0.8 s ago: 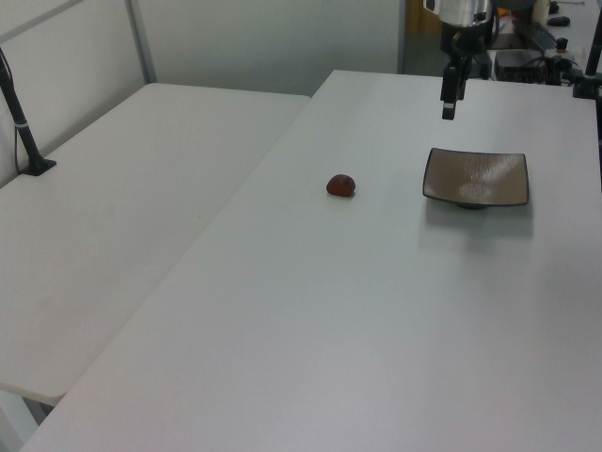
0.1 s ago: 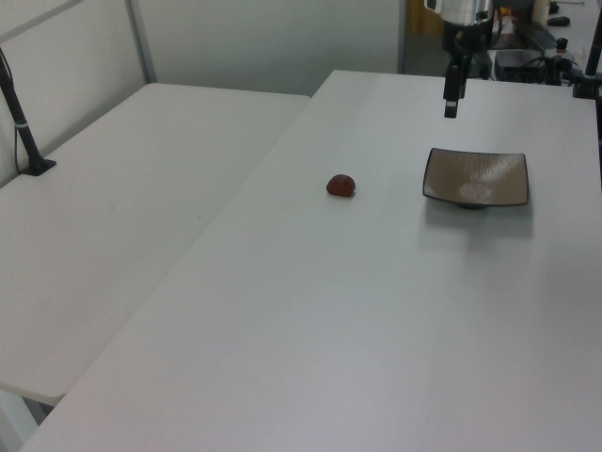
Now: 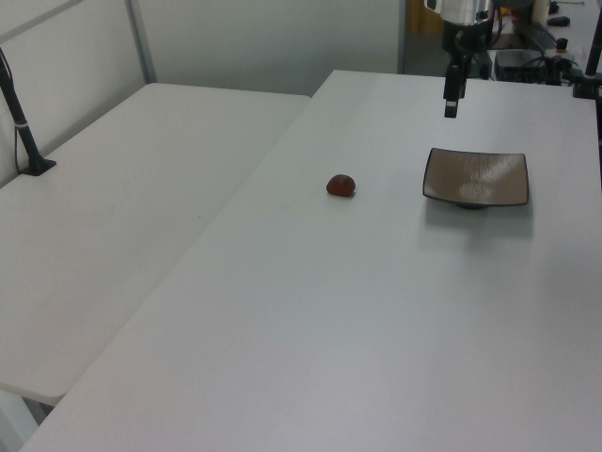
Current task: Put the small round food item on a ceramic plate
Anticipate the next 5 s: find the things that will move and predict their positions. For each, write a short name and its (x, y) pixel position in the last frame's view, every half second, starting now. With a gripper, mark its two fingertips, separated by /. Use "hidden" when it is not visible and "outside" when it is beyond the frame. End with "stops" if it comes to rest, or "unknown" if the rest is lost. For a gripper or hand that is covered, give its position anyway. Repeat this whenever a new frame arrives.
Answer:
small round reddish-brown food item: (341, 186) (341, 186) (341, 186) (341, 186) (341, 186) (340, 186) (338, 183) (346, 156) (381, 138) (416, 155) (451, 172)
gripper: (458, 99)/(451, 118) (455, 99)/(446, 116) (417, 103)/(403, 118) (370, 117)/(351, 129) (346, 160)/(327, 176) (345, 175)/(328, 194) (337, 186)/(333, 191) (343, 153)/(340, 156) (377, 136)/(375, 140) (411, 157)/(410, 162) (450, 173)/(451, 178)

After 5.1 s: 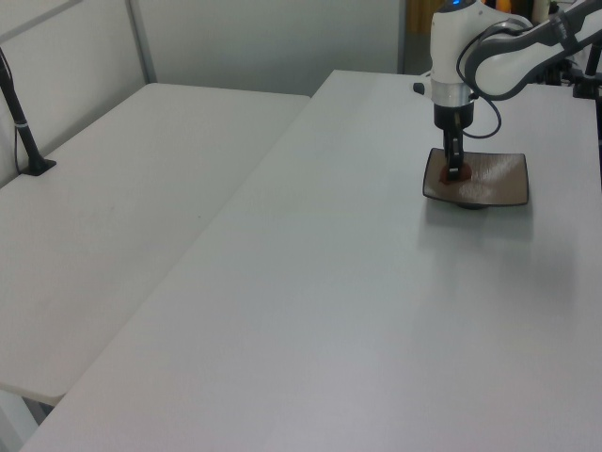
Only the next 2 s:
small round reddish-brown food item: (455, 173) (468, 184) stops
gripper: (452, 174)/(452, 179) (455, 168)/(459, 187) (448, 136)/(447, 156) (457, 96)/(451, 111) (454, 102)/(443, 117)

